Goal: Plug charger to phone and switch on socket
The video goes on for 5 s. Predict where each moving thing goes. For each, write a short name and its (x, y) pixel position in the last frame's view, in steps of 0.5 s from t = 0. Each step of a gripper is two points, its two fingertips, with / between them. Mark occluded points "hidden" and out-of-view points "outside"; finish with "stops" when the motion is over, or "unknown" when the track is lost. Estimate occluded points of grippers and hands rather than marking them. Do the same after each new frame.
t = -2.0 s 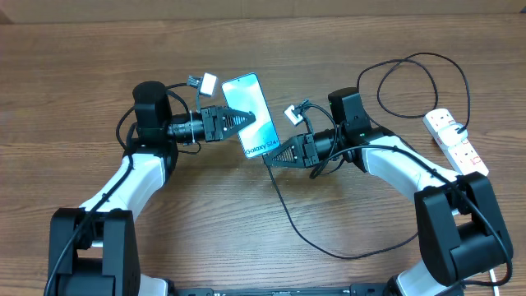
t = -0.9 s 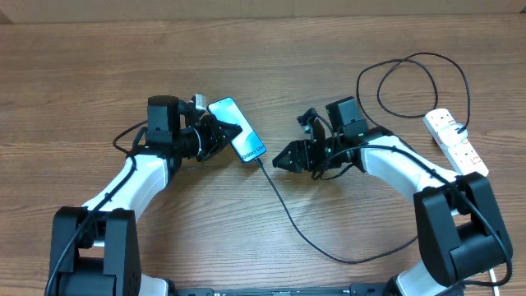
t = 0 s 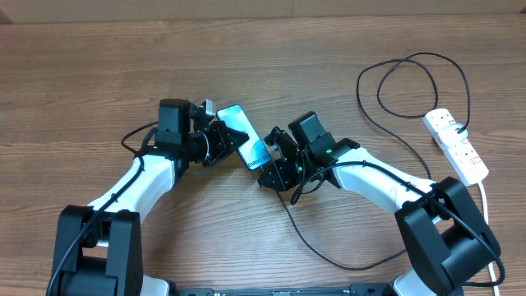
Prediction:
Galaxy smartphone with blue screen: (244, 137) (246, 136) (247, 134) (250, 137) (256, 151) (262, 168) (257, 170) (257, 161) (256, 158) stops
robot's left gripper: (245, 139)/(245, 139) (248, 140)/(248, 140) (249, 141)/(250, 141) (253, 142)/(253, 142) (256, 154)/(257, 154) (263, 172)/(264, 172) (255, 174)/(256, 174) (256, 165)/(256, 165) (252, 160)/(255, 160) (244, 159)/(251, 159) (241, 157)/(250, 157)
robot's right gripper: (263, 180)/(267, 178) (264, 178)/(264, 178) (265, 177)/(266, 177) (259, 184)/(269, 180) (273, 164)/(294, 158) (287, 175)/(311, 173) (289, 179)/(313, 177) (288, 177)/(316, 175) (287, 174)/(315, 173) (287, 174)/(316, 173) (290, 172)/(320, 171)

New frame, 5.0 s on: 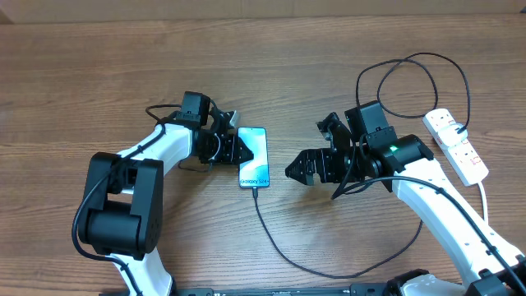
robot's left gripper: (241, 157)/(250, 157) (238, 155)/(248, 154) (219, 151)/(250, 146) (184, 147)/(224, 145) (170, 158)/(214, 158) (169, 164)/(213, 164) (169, 164)/(213, 164) (169, 164)/(213, 164) (169, 165)/(213, 165) stops
robot's right gripper: (290, 172)/(320, 171) (289, 170)/(319, 168) (336, 150)/(336, 150) (421, 151)/(421, 151) (473, 147)/(473, 147) (487, 134)/(487, 134) (476, 138)/(476, 138) (472, 139)/(472, 139) (468, 141)/(468, 141) stops

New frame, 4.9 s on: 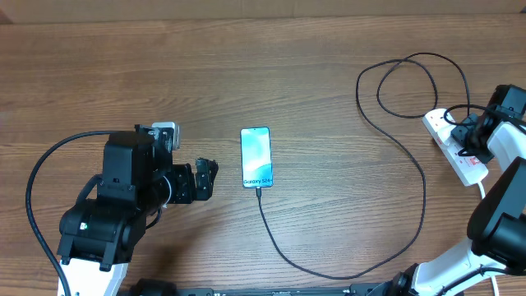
robot's left gripper: (169, 168)/(213, 167) (169, 168)/(213, 168) (158, 172)/(204, 175) (146, 201)/(195, 208) (147, 200)/(196, 212) (118, 252)/(176, 277) (130, 186)/(187, 204) (161, 166)/(206, 177) (153, 174)/(195, 174) stops
robot's right gripper: (466, 142)/(466, 142) (462, 145)/(462, 145) (451, 154)/(451, 154) (444, 127)/(444, 127) (450, 122)/(450, 122) (445, 121)/(445, 121) (444, 121)/(444, 121) (456, 123)/(456, 123) (460, 138)/(460, 138) (428, 165)/(470, 191) (426, 171)/(469, 197)

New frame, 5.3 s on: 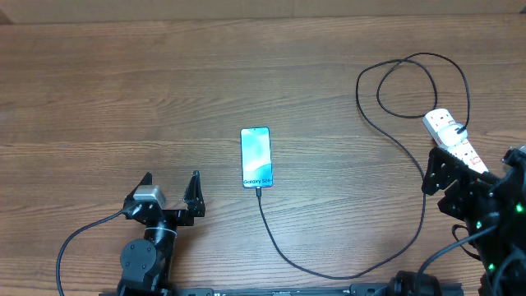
robot's left gripper: (152, 174)/(194, 173) (152, 174)/(194, 173) (152, 174)/(194, 173) (152, 174)/(194, 173) (152, 174)/(194, 173) (152, 174)/(194, 173) (152, 174)/(194, 173) (152, 174)/(194, 173) (131, 176)/(174, 172) stops
robot's right gripper: (436, 152)/(482, 172) (438, 149)/(493, 154) (419, 152)/(466, 151) (404, 154)/(445, 157) (398, 156)/(437, 161) (390, 161)/(429, 167) stops

